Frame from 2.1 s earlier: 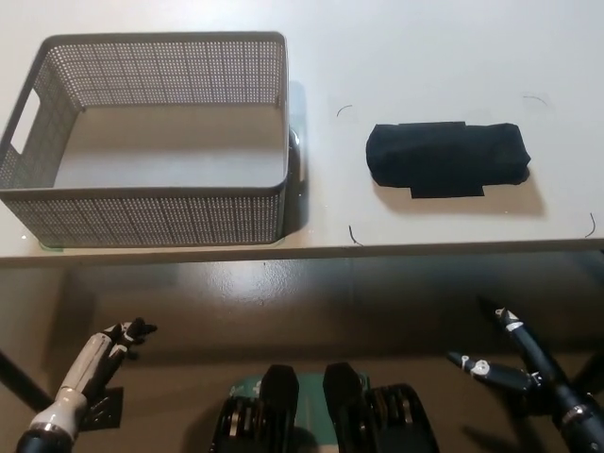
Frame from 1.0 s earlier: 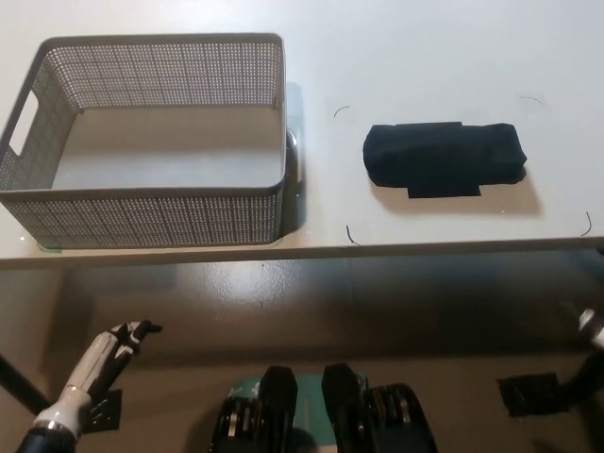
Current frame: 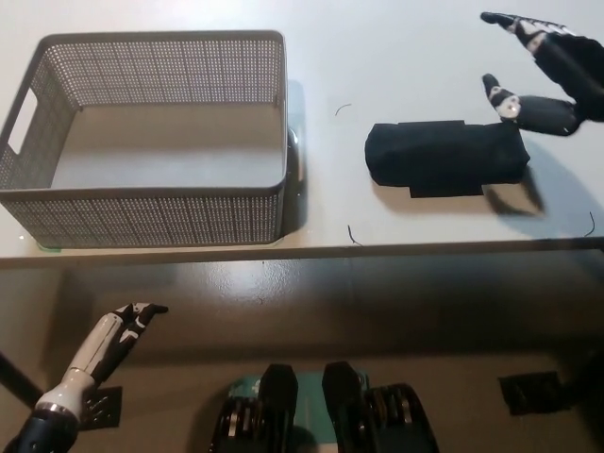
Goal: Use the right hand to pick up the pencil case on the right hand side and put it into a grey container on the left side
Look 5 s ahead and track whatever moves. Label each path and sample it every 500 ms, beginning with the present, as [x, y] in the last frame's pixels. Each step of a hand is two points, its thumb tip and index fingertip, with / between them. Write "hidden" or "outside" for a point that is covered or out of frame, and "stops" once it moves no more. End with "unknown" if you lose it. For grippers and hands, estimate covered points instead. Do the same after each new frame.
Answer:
black fabric pencil case: [446, 156] [446, 156] [446, 156] [446, 156] [447, 156] [448, 154] [447, 153] [447, 155] [447, 154] [452, 150] [466, 129]
left robot hand: [153, 306]/[168, 310] [155, 306]/[170, 310] [158, 306]/[173, 308] [162, 304]/[176, 306] [162, 302]/[176, 303] [163, 299]/[176, 298] [163, 296]/[177, 295] [163, 288]/[177, 286] [163, 283]/[177, 280] [163, 283]/[177, 279] [161, 280]/[174, 276]
right robot hand: [487, 76]/[481, 16] [434, 93]/[443, 20] [416, 123]/[424, 52] [406, 151]/[410, 91] [402, 165]/[403, 117] [406, 170]/[404, 126] [409, 174]/[413, 127] [412, 179]/[421, 130] [411, 170]/[419, 125] [417, 158]/[430, 118] [426, 137]/[444, 96]

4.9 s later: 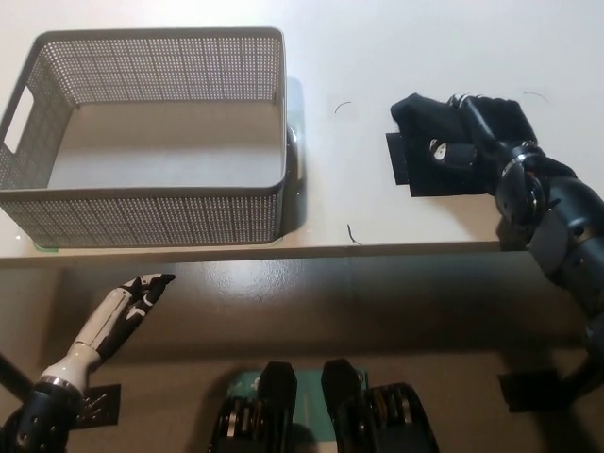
black fabric pencil case: [468, 140] [427, 74] [319, 16] [206, 11] [142, 32] [139, 71] [189, 173] stops
left robot hand: [161, 280]/[175, 277] [161, 283]/[174, 277] [163, 290]/[174, 283] [169, 295]/[178, 286] [178, 297]/[186, 284] [183, 298]/[192, 284] [184, 297]/[193, 282] [185, 298]/[193, 282] [185, 303]/[194, 288] [187, 310]/[194, 296] [185, 322]/[189, 309]
right robot hand: [429, 147]/[446, 108] [382, 80]/[405, 44] [268, 17]/[292, 0] [157, 13]/[181, 0] [105, 38]/[129, 0] [104, 64]/[120, 0] [137, 102]/[138, 0] [187, 103]/[190, 2] [274, 116]/[289, 16] [342, 143]/[377, 42] [421, 252]/[462, 166]

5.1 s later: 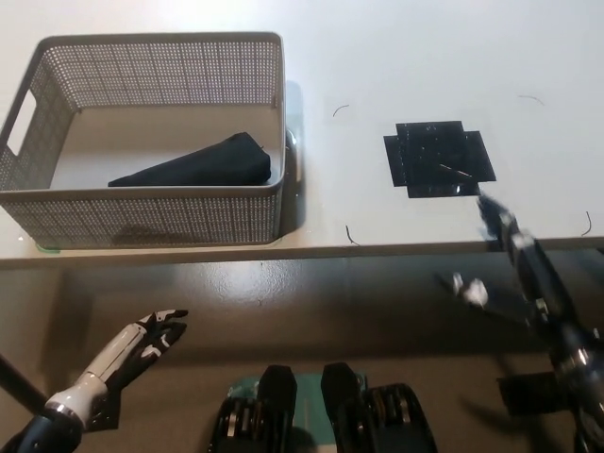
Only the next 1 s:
left robot hand: [184, 325]/[188, 312] [158, 324]/[169, 308] [150, 321]/[163, 306]
right robot hand: [437, 277]/[478, 196] [469, 342]/[509, 285] [472, 345]/[508, 296]

